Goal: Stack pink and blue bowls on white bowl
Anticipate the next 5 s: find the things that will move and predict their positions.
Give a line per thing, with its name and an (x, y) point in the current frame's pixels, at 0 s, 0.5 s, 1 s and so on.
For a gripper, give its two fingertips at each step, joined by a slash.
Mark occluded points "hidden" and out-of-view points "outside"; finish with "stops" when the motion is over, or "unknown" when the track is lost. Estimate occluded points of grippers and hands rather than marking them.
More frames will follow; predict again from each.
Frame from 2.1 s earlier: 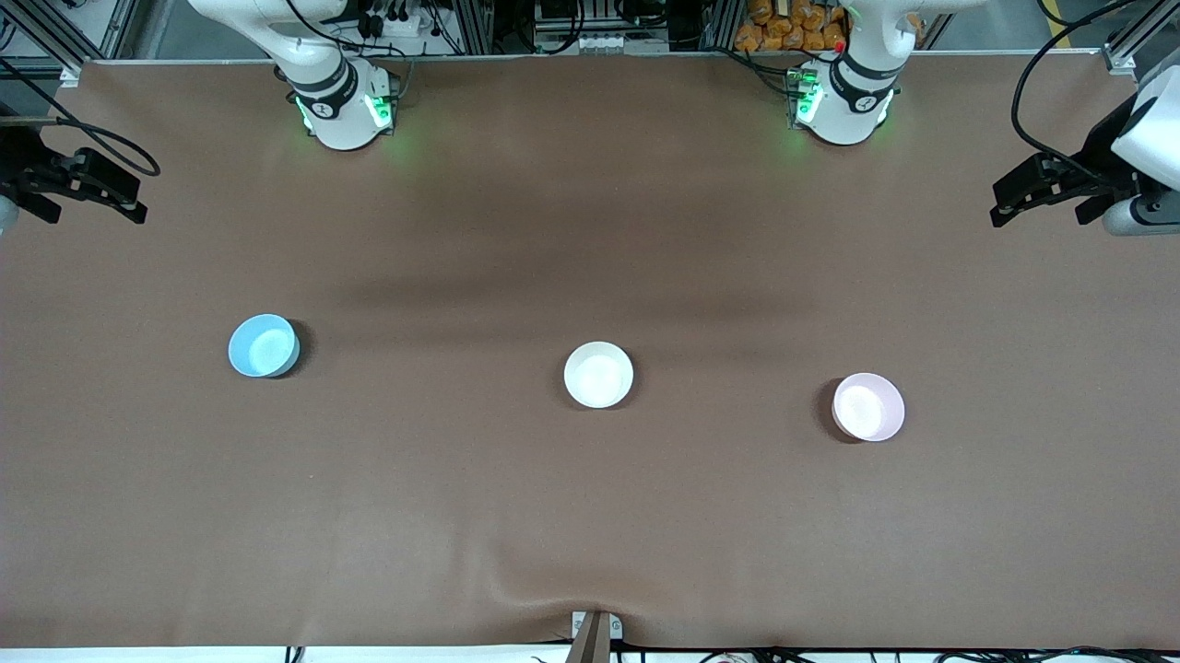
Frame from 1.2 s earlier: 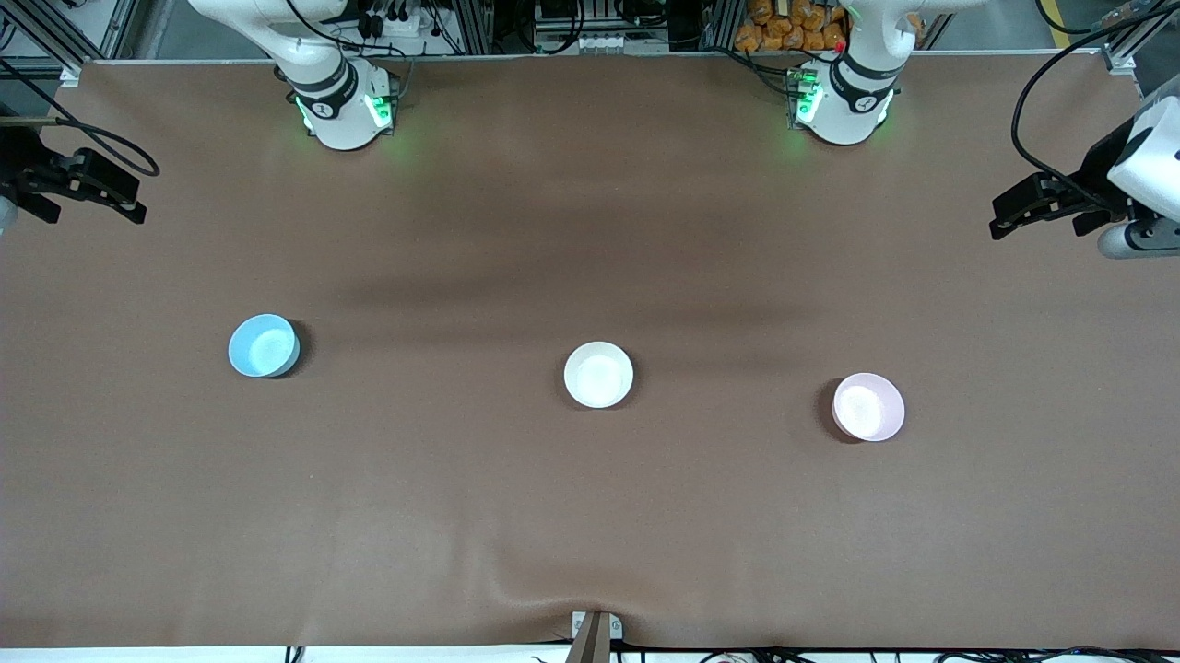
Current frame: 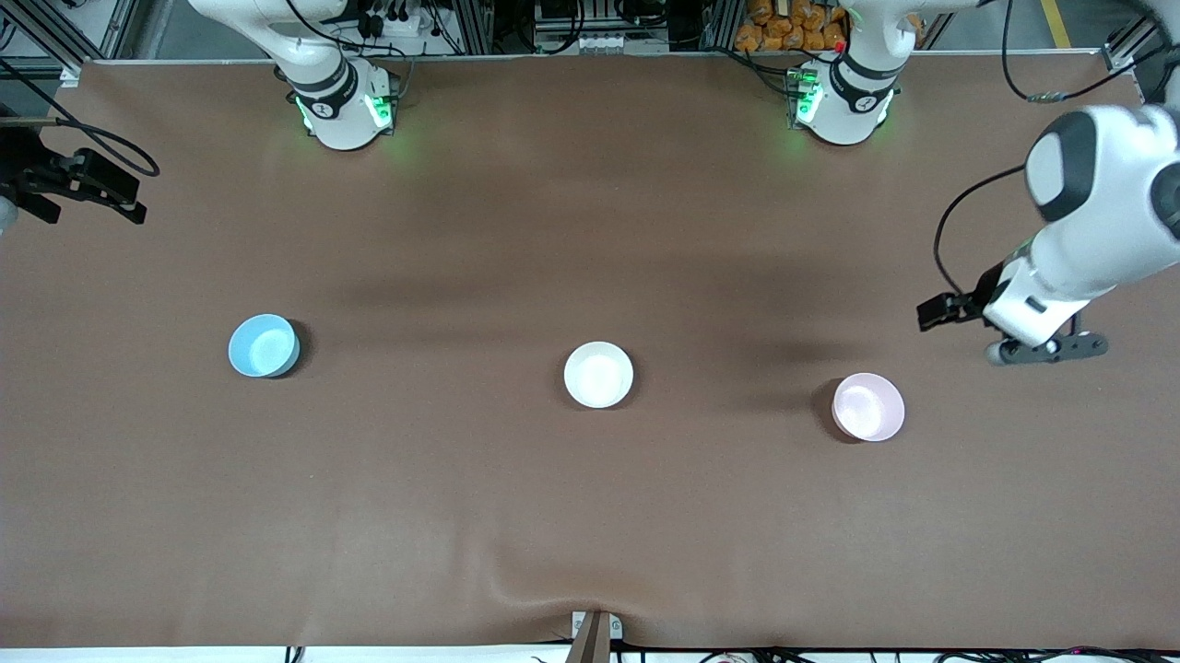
pink bowl: (868, 407) (868, 407) (868, 407) (868, 407) (870, 407) (880, 412) (810, 390) (727, 364) (655, 346) (616, 352) (600, 362)
robot's left gripper: (926, 324)/(984, 319) (894, 369)/(947, 364) (897, 394)/(946, 387) (887, 404)/(935, 397) (890, 407)/(915, 403) (905, 412)/(907, 411) (890, 389)/(892, 389) (794, 358)/(796, 358) (666, 337)/(668, 337) (635, 347)/(637, 347) (628, 358)/(630, 358)
robot's right gripper: (60, 216)/(140, 216) (60, 216)/(140, 216) (60, 216)/(140, 216) (60, 216)/(139, 216) (60, 216)/(139, 216) (62, 218)/(140, 218) (62, 218)/(140, 218) (62, 218)/(140, 218) (61, 218)/(140, 218) (64, 224)/(142, 224) (100, 272)/(170, 274)

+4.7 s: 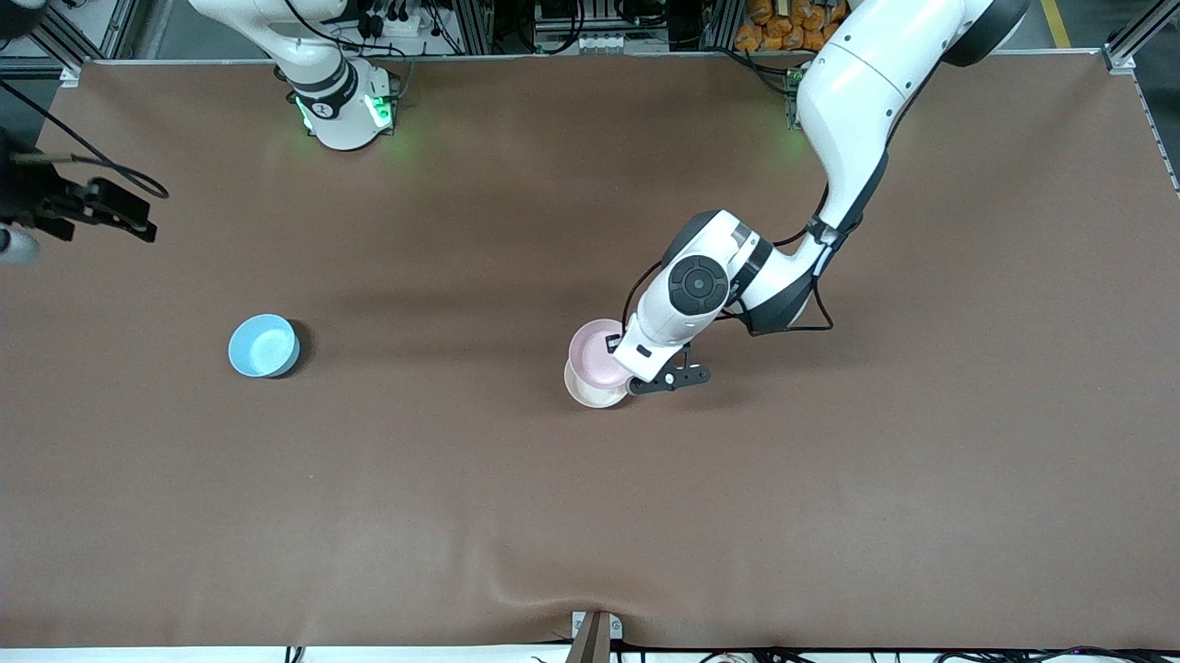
blue bowl: (264, 346) (264, 346) (264, 346) (264, 346) (264, 346) (266, 342) (267, 336) (345, 335) (428, 336) (512, 350) (592, 363)
robot's left gripper: (632, 349)/(634, 348) (628, 366)/(629, 365) (619, 383)/(651, 378) (737, 378)/(797, 361) (868, 306)/(940, 294) (989, 257)/(1066, 254) (1021, 252)/(1097, 252) (1012, 249)/(1089, 249) (1011, 220)/(1088, 219) (994, 211)/(1071, 210) (983, 223)/(1058, 222)
robot's right gripper: (75, 234)/(151, 235) (111, 286)/(178, 289) (153, 336)/(208, 338) (202, 334)/(247, 333) (220, 336)/(253, 335) (234, 337)/(246, 337) (237, 334)/(238, 334) (279, 326)/(279, 326) (407, 320)/(408, 321) (522, 329)/(522, 329) (573, 339)/(574, 339)

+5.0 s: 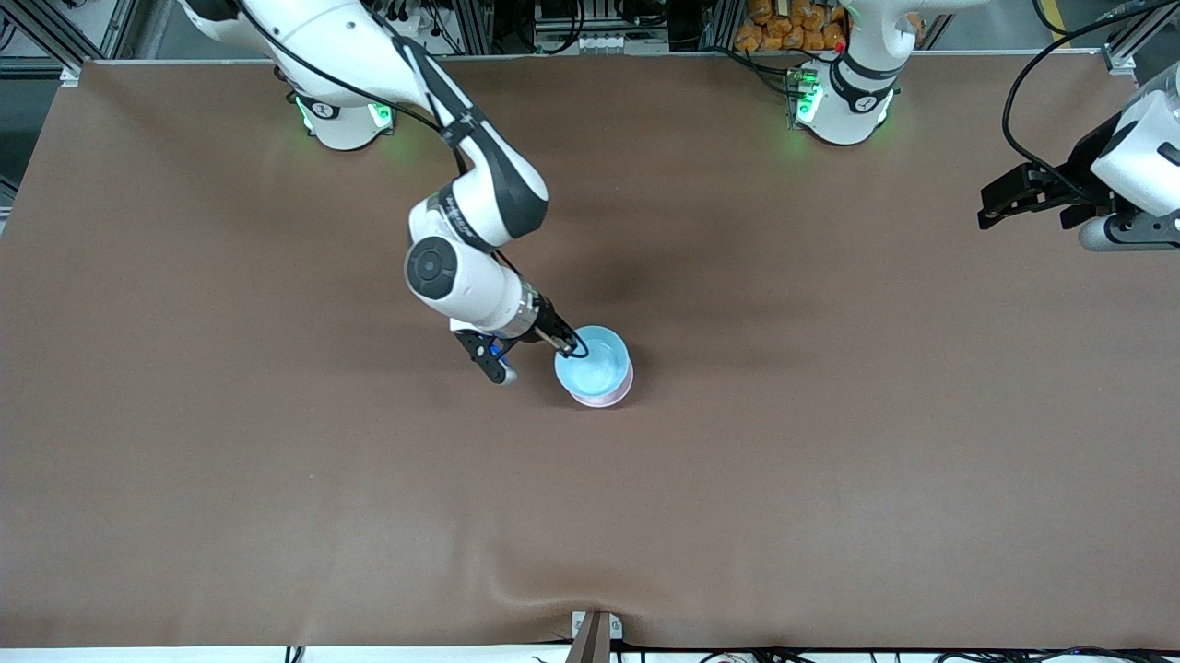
robot's left gripper: (984, 223)/(1059, 222) (972, 222)/(1048, 223) (959, 219)/(1036, 221) (964, 219)/(1041, 221) (966, 220)/(1043, 222) (968, 221)/(1045, 223) (970, 229)/(1048, 231) (969, 230)/(1047, 233) (961, 233)/(1039, 236) (1001, 215)/(1080, 214) (1000, 207)/(1080, 206)
robot's right gripper: (571, 338)/(572, 339) (575, 344)/(576, 345) (580, 346)/(580, 346) (567, 344)/(582, 361) (528, 339)/(564, 376) (412, 360)/(457, 395) (227, 347)/(279, 367) (101, 263)/(169, 272) (134, 216)/(208, 222) (93, 218)/(171, 216) (74, 217)/(153, 217)

